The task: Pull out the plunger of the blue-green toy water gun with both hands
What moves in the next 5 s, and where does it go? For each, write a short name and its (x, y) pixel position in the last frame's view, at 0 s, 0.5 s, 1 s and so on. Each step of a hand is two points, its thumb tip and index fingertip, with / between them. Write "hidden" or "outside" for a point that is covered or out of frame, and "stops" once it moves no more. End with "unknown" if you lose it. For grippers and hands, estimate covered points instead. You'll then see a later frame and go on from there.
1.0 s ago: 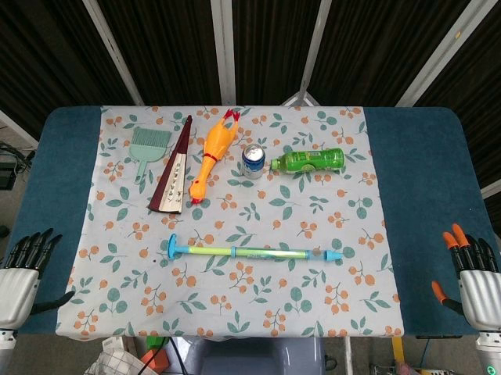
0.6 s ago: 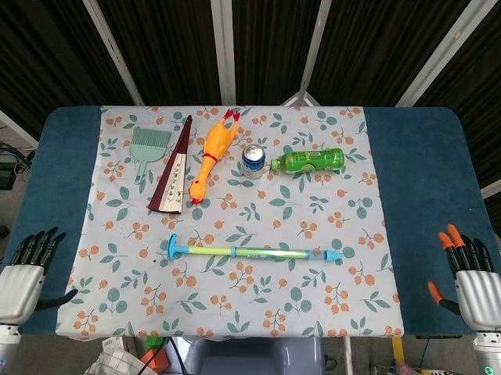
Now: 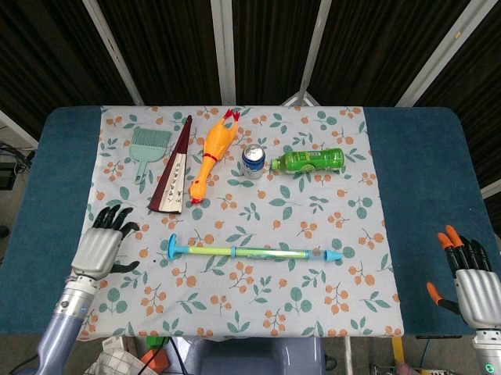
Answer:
blue-green toy water gun: (254, 252) (254, 252) (254, 252) (255, 252) (258, 249) (263, 249) (265, 248) (265, 249) (266, 250) (267, 251) (270, 251)
left robot hand: (139, 262)/(139, 229) (180, 256)/(181, 233) (184, 256)/(185, 237) (186, 253)/(187, 239) (189, 251)/(190, 238) (195, 252)/(196, 239) stops
right robot hand: (428, 284)/(438, 234) (425, 285)/(435, 234) (420, 284)/(429, 234) (414, 284)/(423, 234) (395, 273)/(402, 223) (352, 255)/(352, 207) (323, 260)/(324, 228) (330, 260)/(329, 234) (334, 261)/(333, 240) (339, 262)/(339, 243) (348, 263)/(348, 242)

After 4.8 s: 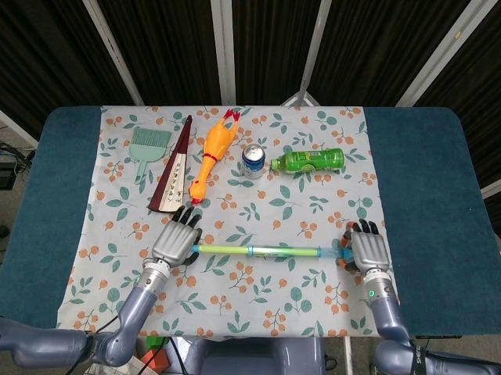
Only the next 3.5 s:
blue-green toy water gun: (268, 251) (272, 250) (275, 249) (279, 247) (283, 245) (286, 244) stops
left robot hand: (197, 253)/(198, 241) (194, 254)/(194, 242) (190, 254)/(189, 242) (183, 253)/(183, 241) (178, 253)/(178, 241) (176, 252)/(176, 241) (174, 257)/(178, 232) (171, 264)/(182, 221)
right robot hand: (342, 262)/(343, 244) (356, 263)/(355, 240) (368, 261)/(367, 239) (383, 258)/(381, 235) (392, 254)/(392, 233) (396, 251)/(399, 232) (401, 251)/(407, 222) (406, 253)/(416, 209)

